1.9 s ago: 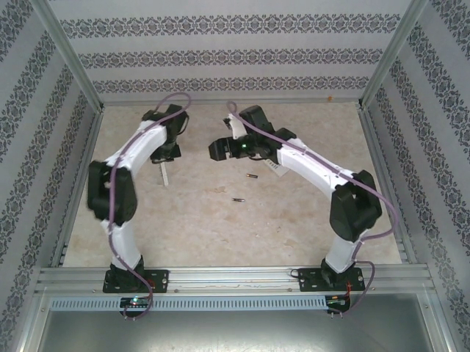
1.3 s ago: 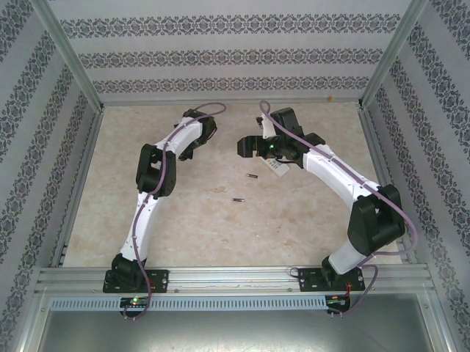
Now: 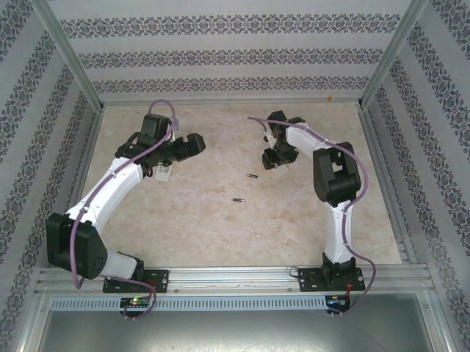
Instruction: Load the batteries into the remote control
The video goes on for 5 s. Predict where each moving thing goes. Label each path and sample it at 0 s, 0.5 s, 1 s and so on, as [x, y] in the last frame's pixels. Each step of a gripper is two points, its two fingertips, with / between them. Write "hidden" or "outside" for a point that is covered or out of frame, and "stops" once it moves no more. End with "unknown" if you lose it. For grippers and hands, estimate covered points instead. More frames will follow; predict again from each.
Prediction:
white remote control: [274, 163] [248, 145] [218, 160] [209, 163] [206, 166] [220, 124] [195, 133] [193, 136] [191, 139] stops
white battery cover: hidden hidden hidden hidden hidden [227, 134] [203, 143] [201, 146] [199, 149] stops
robot's left gripper: [181, 154]/[202, 146] [205, 148]/[215, 135] [211, 148]/[213, 145] [198, 159]/[200, 155] [194, 160]/[196, 156] [175, 135]/[189, 121] [194, 119]/[195, 113] [190, 116]/[190, 114] [190, 121]/[191, 119] stops
robot's right gripper: [270, 167]/[283, 164] [242, 151]/[252, 150] [213, 164]/[222, 161] [210, 181]/[222, 161] [210, 169]/[212, 164] [223, 135]/[225, 134] [197, 139]/[198, 139] [193, 136]/[194, 137] [194, 142]/[196, 143] [198, 145]/[200, 147] [201, 147]/[202, 149]

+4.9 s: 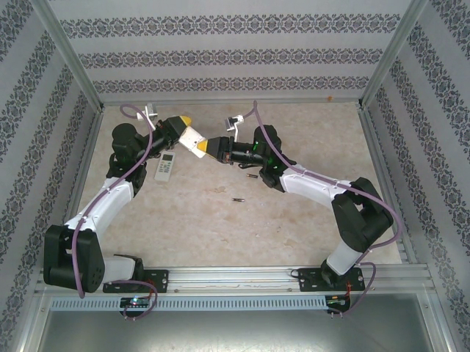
white remote control: [190, 140] [189, 141] [176, 134] [196, 164] [199, 176] [204, 182] [208, 188] stops
white battery cover: [200, 150] [209, 156] [231, 162] [257, 161] [256, 165] [256, 165] [256, 165] hidden hidden [256, 165] hidden
robot's left gripper: [188, 121]/[189, 119] [184, 124]/[185, 122] [167, 118]/[168, 116] [198, 155]/[200, 153] [195, 166]/[197, 163] [187, 183]/[197, 173] [178, 167]/[197, 158] [170, 177]/[196, 178] [169, 180]/[194, 181] [172, 183]/[196, 182] [173, 182]/[196, 181]
robot's right gripper: [201, 146]/[202, 148] [210, 152]/[211, 153] [231, 153]/[232, 154] [255, 158]/[258, 161] [276, 151]/[286, 161] [275, 147]/[287, 158] [251, 160]/[266, 164] [232, 203]/[244, 195] [236, 202]/[240, 198] [226, 179]/[227, 178] [217, 179]/[220, 178]

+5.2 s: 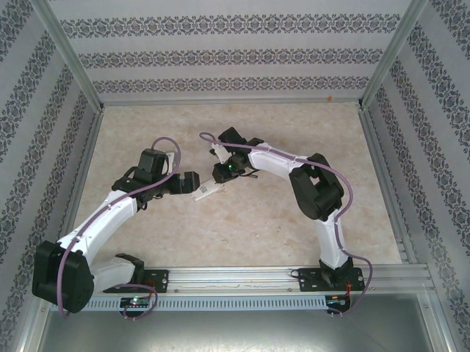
robot's left gripper: [173, 182]/[196, 181] [173, 183]/[196, 181] [174, 183]/[197, 181] [173, 183]/[196, 181] [173, 183]/[196, 181] [173, 184]/[196, 182] [174, 184]/[197, 182] [175, 187]/[198, 185] [182, 191]/[204, 195] [186, 190]/[204, 196] [186, 190]/[204, 196]

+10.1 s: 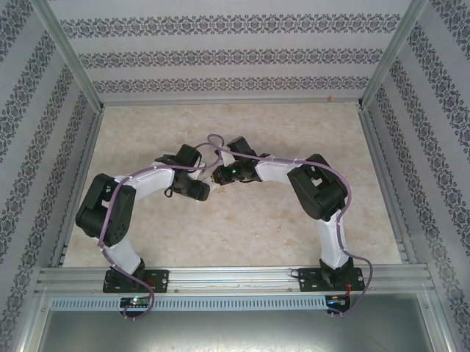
robot's left gripper: [187, 190]/[203, 195] [187, 189]/[203, 195] [186, 189]/[202, 195] [186, 189]/[202, 195] [186, 189]/[202, 195] [186, 189]/[202, 195] [186, 189]/[202, 195] [186, 189]/[202, 195] [185, 188]/[202, 194] [178, 184]/[196, 191] [176, 185]/[194, 191]
robot's right gripper: [213, 178]/[214, 178] [215, 179]/[216, 179] [217, 180]/[217, 180] [216, 181]/[216, 181] [214, 181]/[218, 180] [215, 183]/[221, 181] [215, 178]/[218, 178] [215, 181]/[216, 181] [224, 174]/[228, 174] [251, 178]/[258, 176] [248, 175]/[256, 172]

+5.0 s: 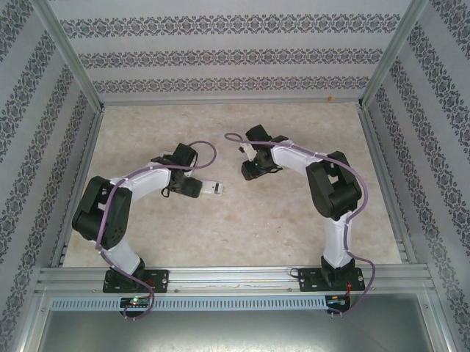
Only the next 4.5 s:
robot's left gripper: [176, 185]/[194, 191] [174, 184]/[192, 186] [177, 182]/[195, 182] [177, 182]/[195, 181] [178, 182]/[196, 181] [181, 183]/[197, 181] [182, 186]/[198, 184] stops
robot's right gripper: [248, 175]/[256, 172] [251, 176]/[252, 176] [222, 179]/[222, 179] [219, 185]/[221, 186] [219, 183]/[223, 184] [218, 187]/[222, 188] [218, 186]/[221, 186] [218, 187]/[221, 186] [218, 184]/[221, 184] [217, 182]/[220, 182]

